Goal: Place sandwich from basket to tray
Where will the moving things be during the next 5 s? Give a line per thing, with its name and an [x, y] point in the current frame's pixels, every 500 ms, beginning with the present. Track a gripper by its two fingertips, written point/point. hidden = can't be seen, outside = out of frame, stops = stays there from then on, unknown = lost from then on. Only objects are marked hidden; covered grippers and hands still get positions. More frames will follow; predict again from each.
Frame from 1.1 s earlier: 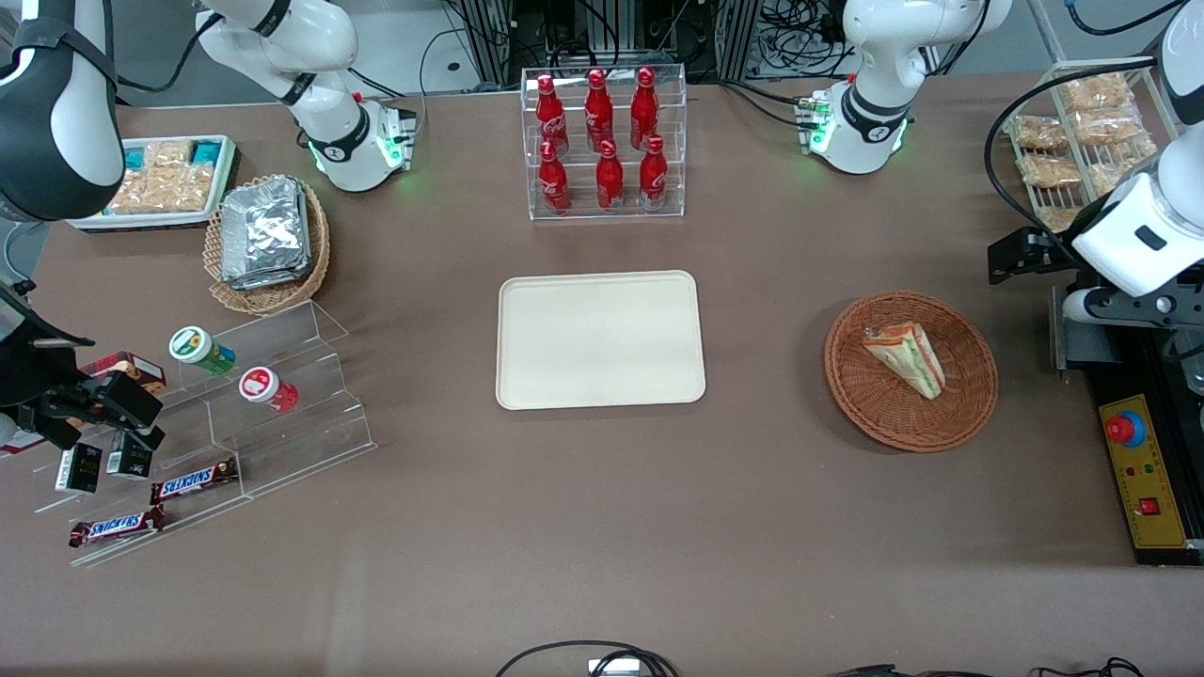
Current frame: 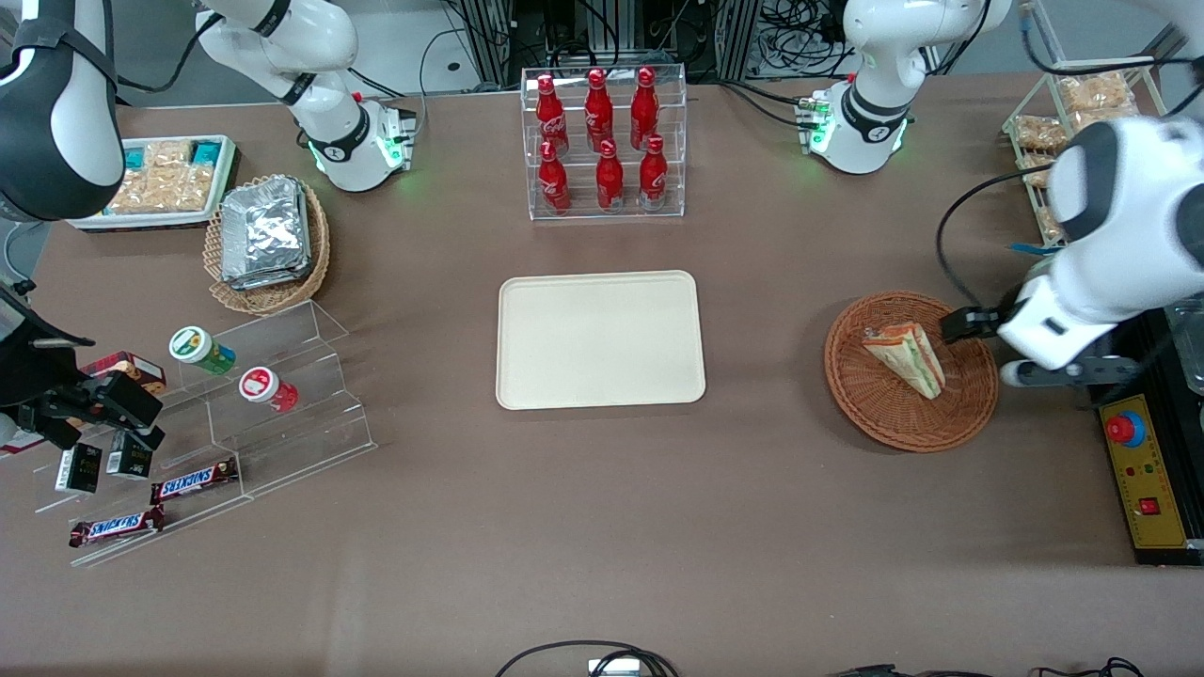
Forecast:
wrapped triangular sandwich: [907, 357] [907, 357] [907, 357] [907, 357] [907, 357] [911, 359] [923, 360] [913, 355] [819, 343] [724, 331] [665, 325]
gripper: [947, 339]/[1012, 335] [907, 345]/[959, 329] [894, 351]/[937, 329] [890, 359]/[930, 335] [894, 368]/[928, 340] [898, 365]/[913, 352] [928, 358]/[937, 352] [911, 355]/[923, 350] [799, 338]/[812, 336] [705, 306]/[717, 308] [655, 312]/[666, 313]

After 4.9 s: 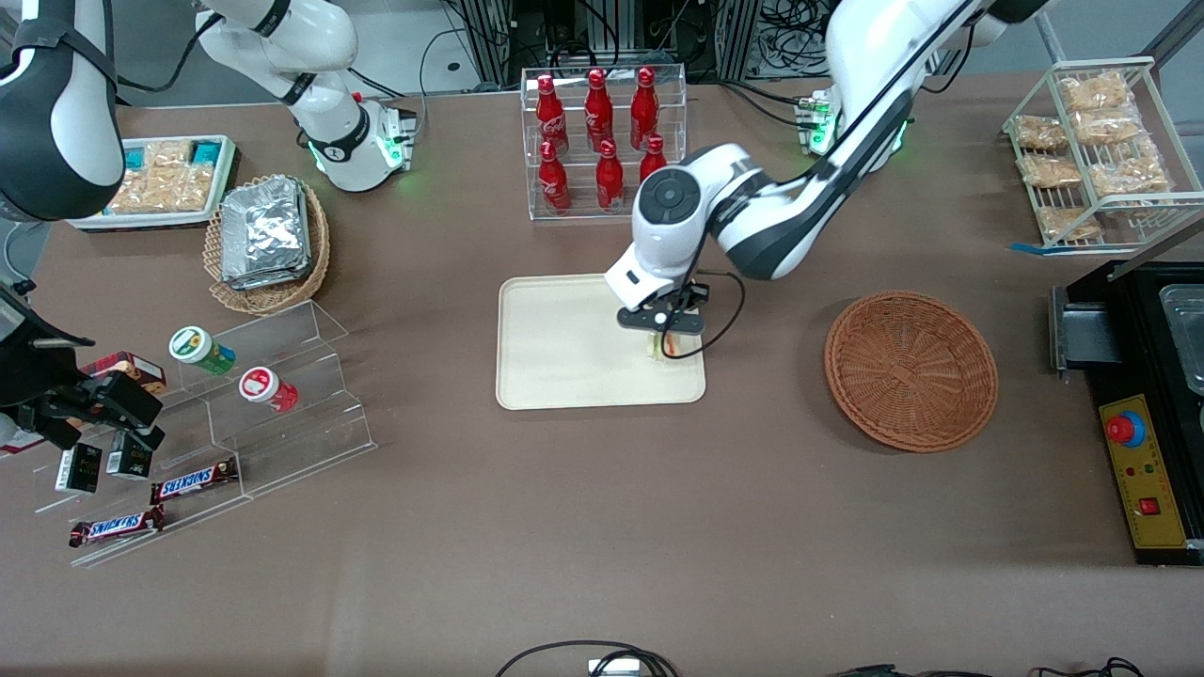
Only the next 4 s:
gripper: [660, 311]/[670, 312] [650, 317]/[660, 318] [642, 317]/[665, 319] [628, 321]/[676, 324] [665, 362]/[719, 355] [736, 374]/[795, 354] [778, 370]/[841, 353] [879, 342]/[948, 331] [989, 285]/[1067, 285]

